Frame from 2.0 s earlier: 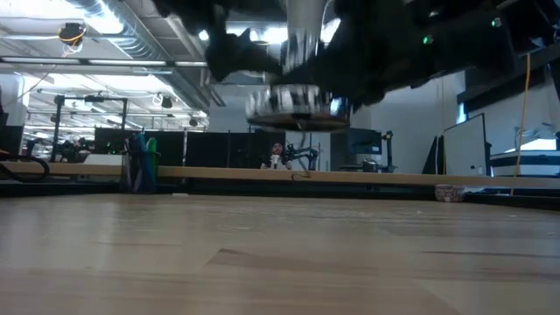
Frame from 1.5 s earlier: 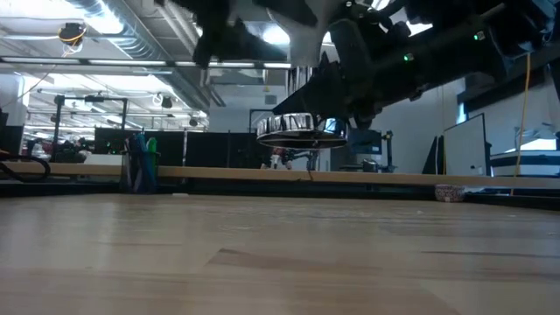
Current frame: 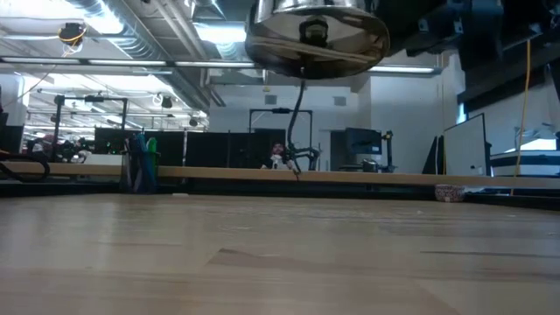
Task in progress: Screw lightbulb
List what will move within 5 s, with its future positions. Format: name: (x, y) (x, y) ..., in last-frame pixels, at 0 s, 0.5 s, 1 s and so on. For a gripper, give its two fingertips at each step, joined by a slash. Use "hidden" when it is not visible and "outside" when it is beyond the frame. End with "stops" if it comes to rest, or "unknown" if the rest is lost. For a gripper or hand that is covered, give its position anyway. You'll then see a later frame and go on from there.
chrome lamp base with cord: (315, 24) (300, 26) (299, 46) (298, 66) (293, 54) (284, 21) (289, 19) (283, 30) (289, 52) (294, 65) (291, 41)
robot's left gripper: outside outside outside (305, 18)/(315, 1) (305, 10)/outside outside outside outside (305, 23)/(319, 5) outside outside
robot's right gripper: outside/(278, 3) outside/(268, 23) (275, 15)/(266, 37) (270, 69)/(278, 78) (272, 74)/(281, 81) outside/(258, 19) outside/(259, 12) (258, 24)/(262, 42) (271, 70)/(281, 80) (264, 57)/(271, 69) outside/(258, 6)

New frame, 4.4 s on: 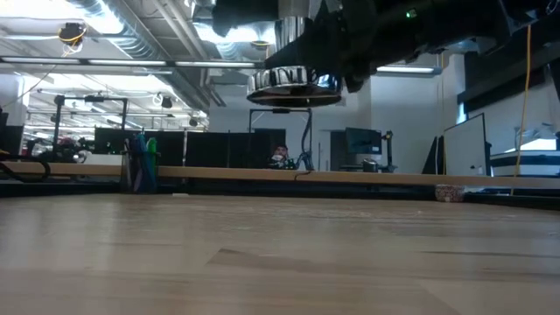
chrome lamp base with cord: (294, 70) (292, 46) (290, 22) (292, 44) (298, 81) (294, 69) (286, 18) (286, 6) (289, 50) (296, 80) (290, 65)
robot's left gripper: (300, 5)/outside outside outside outside (303, 41)/(315, 27) (286, 2)/outside outside outside outside (299, 38)/(314, 21) (292, 4)/outside
robot's right gripper: (268, 67)/(276, 76) outside/(257, 13) outside (261, 41)/(263, 58) (276, 87)/(286, 94) (267, 71)/(274, 81) outside outside (261, 45)/(266, 60) (275, 85)/(286, 93) (269, 74)/(277, 83)

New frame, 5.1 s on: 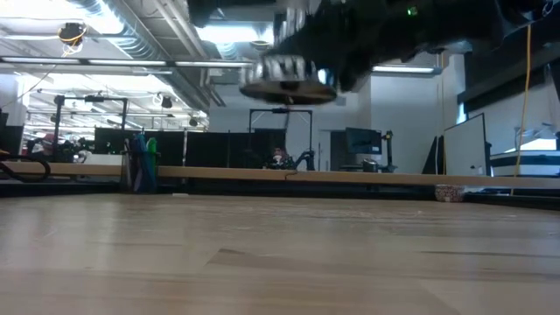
chrome lamp base with cord: (289, 62) (283, 13) (284, 16) (289, 41) (293, 67) (282, 24) (285, 3) (285, 17) (294, 59) (295, 81) (279, 19)
robot's left gripper: outside outside outside (297, 19)/(309, 3) (307, 22)/outside outside outside outside (296, 34)/(309, 19) (299, 21)/outside outside
robot's right gripper: (263, 54)/(268, 67) outside/(256, 1) outside/(257, 11) (266, 63)/(276, 73) (274, 84)/(284, 90) outside/(257, 24) outside outside/(255, 18) (273, 80)/(284, 89) (270, 79)/(280, 88) outside/(254, 16)

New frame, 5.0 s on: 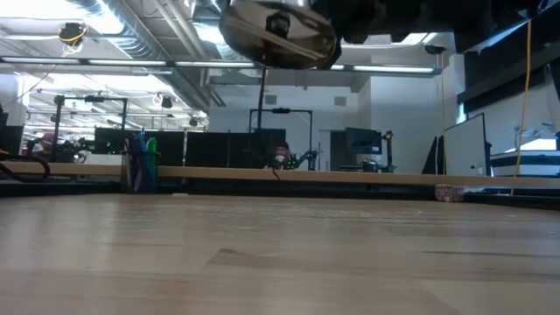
chrome lamp base with cord: (279, 19) (283, 12) (292, 58) (291, 66) (276, 18) (278, 12) (284, 41) (290, 89) (286, 82) (280, 61) (279, 12)
white light bulb: hidden hidden (295, 3) (292, 1) hidden hidden hidden (295, 14) hidden hidden hidden
robot's left gripper: outside outside (310, 3)/outside (311, 19)/outside outside outside outside (307, 50)/(320, 36) (299, 42)/(310, 30) (298, 34)/(309, 21) outside
robot's right gripper: outside/(254, 16) outside/(254, 11) (262, 54)/(271, 66) (271, 82)/(281, 89) outside/(254, 16) outside/(253, 1) (254, 29)/(261, 47) (272, 97)/(283, 105) (271, 52)/(281, 84) outside/(312, 42) outside/(319, 25)

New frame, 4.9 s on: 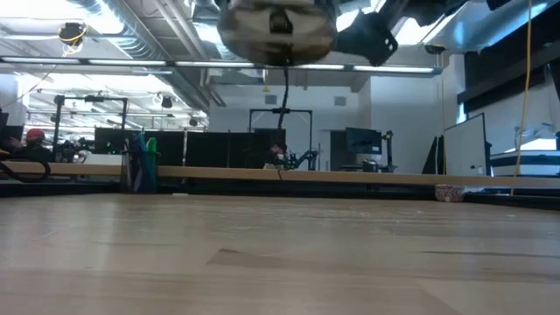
chrome lamp base with cord: (277, 15) (287, 2) hidden (280, 31) (280, 26) (281, 19) (281, 13) (281, 9) (283, 38) (275, 22) hidden
robot's left gripper: outside outside outside outside (295, 18)/(308, 3) (278, 8)/outside outside outside outside outside outside
robot's right gripper: outside/(327, 45) outside outside outside/(272, 9) (281, 49)/(287, 59) (279, 40)/(283, 52) outside/(274, 1) outside (274, 25)/(279, 40) outside/(280, 23) outside

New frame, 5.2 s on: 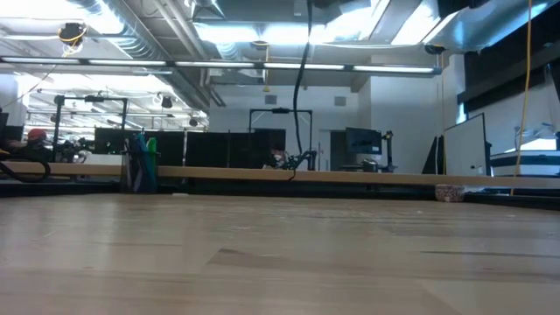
chrome lamp base with cord: hidden (299, 2) (296, 58) (298, 10) (321, 0) (318, 2) (316, 3) (318, 1) hidden (314, 8) (302, 22)
robot's right gripper: outside outside (281, 35)/(288, 46) outside outside (292, 28)/(300, 38) outside/(300, 8) outside outside (299, 34)/(306, 44) outside/(307, 9)

